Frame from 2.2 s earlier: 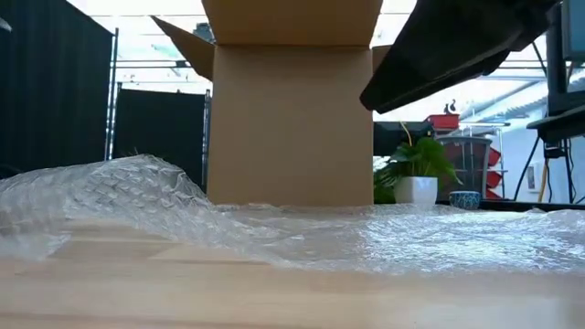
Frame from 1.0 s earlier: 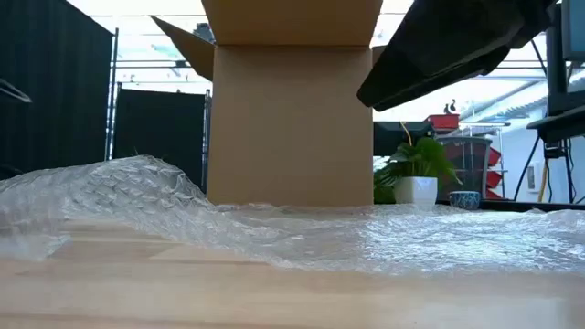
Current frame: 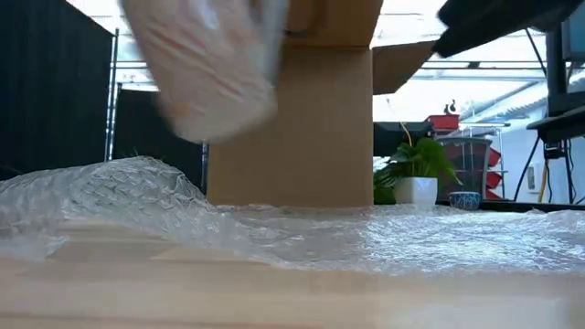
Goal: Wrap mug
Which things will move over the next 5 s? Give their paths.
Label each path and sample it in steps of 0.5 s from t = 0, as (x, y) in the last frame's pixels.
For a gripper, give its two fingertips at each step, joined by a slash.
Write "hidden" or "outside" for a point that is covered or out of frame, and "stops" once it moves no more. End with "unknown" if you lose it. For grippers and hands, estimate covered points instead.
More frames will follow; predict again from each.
orange patterned white mug: (207, 57) (282, 127) (320, 157) (337, 161) stops
clear bubble wrap sheet: (292, 224) (292, 224) (292, 224) (292, 224) (292, 224) (292, 224) (293, 224) (299, 221) (324, 200) (356, 166) (355, 163)
left gripper: (194, 9)/(187, 20) (266, 81)/(257, 90) (305, 111)/(295, 118) (311, 104)/(283, 104) (240, 42)/(222, 50) (129, 63)/(92, 56) (150, 97)/(61, 113) (153, 113)/(56, 117) (159, 109)/(63, 116) (173, 102)/(78, 113) (193, 88)/(103, 102)
right gripper: (439, 16)/(436, 53) (454, 21)/(452, 58) (461, 25)/(459, 61) (463, 32)/(461, 66) (519, 22)/(520, 50) outside outside outside (548, 97)/(562, 113) (451, 32)/(469, 37) (369, 44)/(388, 53)

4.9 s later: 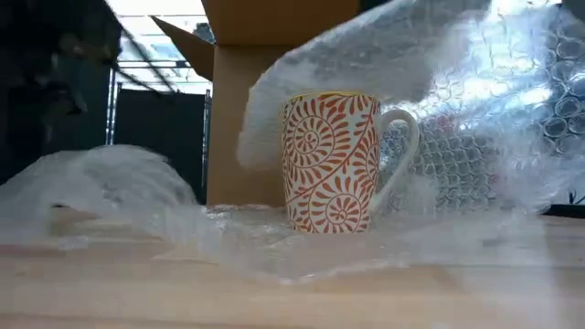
clear bubble wrap sheet: (353, 163) (361, 164) (366, 166) (365, 169) (360, 169) (352, 168) (343, 166) (360, 172) (363, 172) (366, 165) (355, 175)
left gripper: (178, 95)/(86, 110) (251, 60)/(173, 70) (295, 50)/(237, 58) (298, 76)/(266, 85) (301, 92)/(285, 101) (305, 92)/(290, 101) (308, 92)/(294, 101) (309, 91)/(295, 100) (309, 91)/(295, 100) (310, 90)/(297, 98) (313, 87)/(300, 96)
right gripper: (370, 44)/(389, 53) (362, 46)/(380, 55) (356, 49)/(373, 58) (354, 54)/(370, 62) (349, 63)/(364, 71) (342, 79)/(357, 86) (335, 95)/(349, 101) (343, 73)/(367, 78) (448, 53)/(477, 56) (398, 44)/(424, 46) (375, 77)/(394, 83)

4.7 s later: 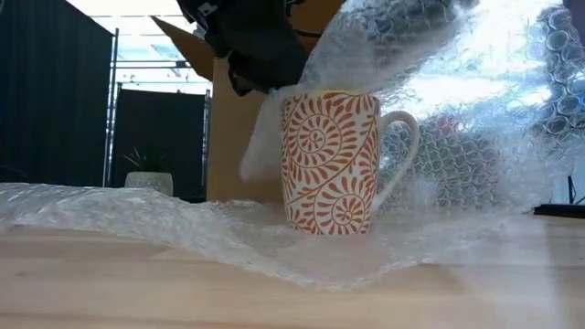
orange patterned white mug: (336, 162) (338, 162) (344, 160) (345, 160) (348, 158) (350, 157) (350, 156) (349, 156) (355, 156) stops
clear bubble wrap sheet: (367, 163) (347, 183) (335, 183) (336, 182) (335, 181) (329, 179) (324, 179) (321, 181) (327, 197) (330, 201) (332, 199)
left gripper: (310, 90)/(297, 98) (314, 86)/(303, 94) (320, 87)/(310, 93) (319, 81)/(308, 89) (296, 69)/(285, 76) (256, 93)/(248, 97) (265, 113)/(258, 124) (317, 51)/(311, 71) (329, 62)/(323, 80) (335, 67)/(328, 85) (337, 70)/(330, 87)
right gripper: (378, 40)/(402, 42) (372, 102)/(388, 110) (367, 107)/(385, 113) (369, 107)/(386, 113) (371, 106)/(388, 113) (371, 107)/(389, 113) (371, 108)/(389, 115) (370, 111)/(387, 118) (368, 111)/(384, 117) (363, 94)/(381, 99) (357, 66)/(378, 69)

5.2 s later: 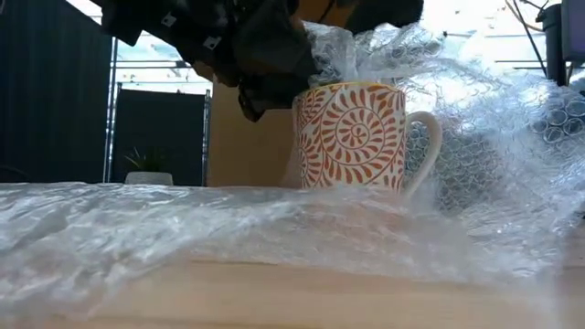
clear bubble wrap sheet: (332, 198) (328, 209) (325, 217) (326, 215) (327, 215) (328, 215) (329, 215) (329, 215) (329, 218) (329, 222) (332, 217)
left gripper: (337, 70)/(331, 88) (340, 74)/(333, 90) (342, 76)/(334, 92) (340, 74)/(334, 91) (340, 74)/(334, 91) (340, 75)/(334, 91) (340, 75)/(334, 92) (341, 76)/(334, 92) (343, 79)/(336, 94) (347, 84)/(339, 96) (347, 86)/(339, 99)
right gripper: (358, 49)/(385, 54) (357, 74)/(377, 77) (358, 82)/(373, 83) (370, 39)/(383, 35) (368, 52)/(382, 51) (366, 65)/(382, 66) (364, 78)/(380, 80) (360, 86)/(376, 89) (358, 93)/(374, 96) (357, 99)/(373, 103) (361, 76)/(378, 79)

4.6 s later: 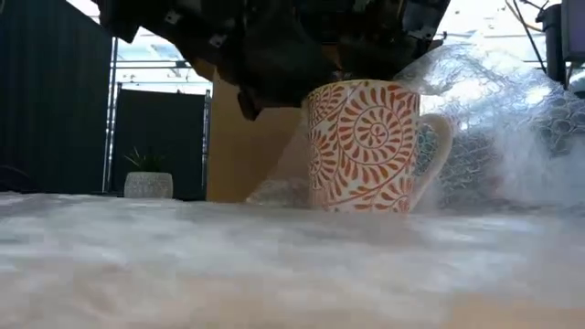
left gripper: (347, 85)/(340, 97) (347, 87)/(339, 100) (346, 88)/(337, 101) (346, 68)/(339, 88) (352, 45)/(346, 72) (358, 63)/(351, 82) (362, 75)/(354, 87) (359, 77)/(351, 90) (358, 85)/(350, 97) stops
right gripper: (356, 101)/(373, 104) (362, 70)/(380, 73) (366, 62)/(384, 64) (369, 80)/(384, 82) (372, 83)/(386, 86) (371, 82)/(386, 85) (372, 75)/(387, 76) (372, 52)/(393, 52) (366, 74)/(386, 76) (363, 93)/(379, 96) (362, 94)/(379, 97)

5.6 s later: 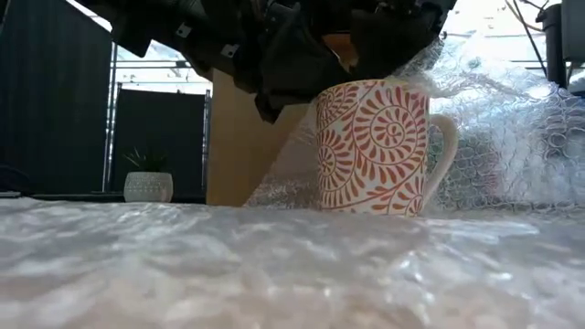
clear bubble wrap sheet: (331, 225) (330, 223) (330, 223) (330, 223) (330, 223) (330, 224) (330, 224) (318, 226) (315, 231) (321, 230) (326, 226)
right gripper: (362, 96)/(378, 99) (361, 87)/(380, 88) (375, 69)/(394, 73) (415, 38)/(441, 57) (449, 15)/(464, 40) (490, 26)/(502, 33) (536, 65)/(557, 82) (548, 127)/(566, 141) (470, 115)/(481, 123) (390, 81)/(402, 87) (392, 65)/(406, 69)

